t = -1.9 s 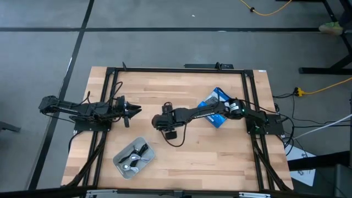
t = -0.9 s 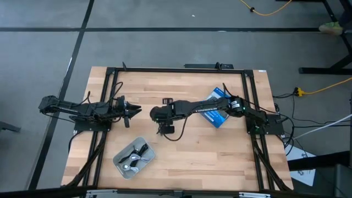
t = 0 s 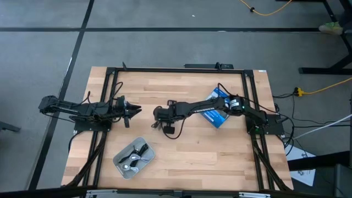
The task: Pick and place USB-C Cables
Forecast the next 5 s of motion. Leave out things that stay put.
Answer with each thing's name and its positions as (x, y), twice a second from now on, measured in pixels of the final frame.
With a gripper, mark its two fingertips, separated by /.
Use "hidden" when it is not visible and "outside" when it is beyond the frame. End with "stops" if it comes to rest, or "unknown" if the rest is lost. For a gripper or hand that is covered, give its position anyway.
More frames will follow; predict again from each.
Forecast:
black coiled USB-C cable: (158, 124) (141, 131) (127, 164) (125, 161) stops
robot's right gripper: (167, 118)/(167, 118) (153, 123)/(154, 123) (137, 158)/(137, 158) (139, 155)/(139, 155) (136, 157)/(136, 155) (136, 161)/(136, 158) (153, 162)/(153, 159) (172, 156)/(172, 152) (199, 141)/(201, 137) (214, 148)/(213, 145) (219, 138)/(217, 135)

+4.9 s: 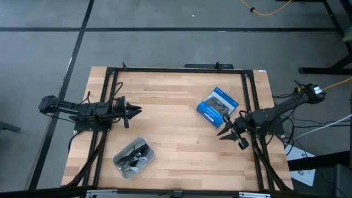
robot's right gripper: (219, 139)/(218, 136) (220, 135)/(219, 132) (224, 132)/(222, 129) stops

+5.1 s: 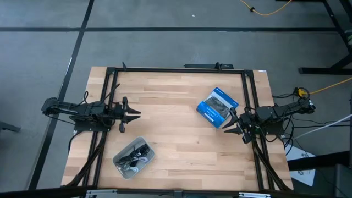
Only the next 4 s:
robot's right gripper: (224, 132)/(223, 129) (223, 128)/(221, 125) (221, 122)/(220, 119) stops

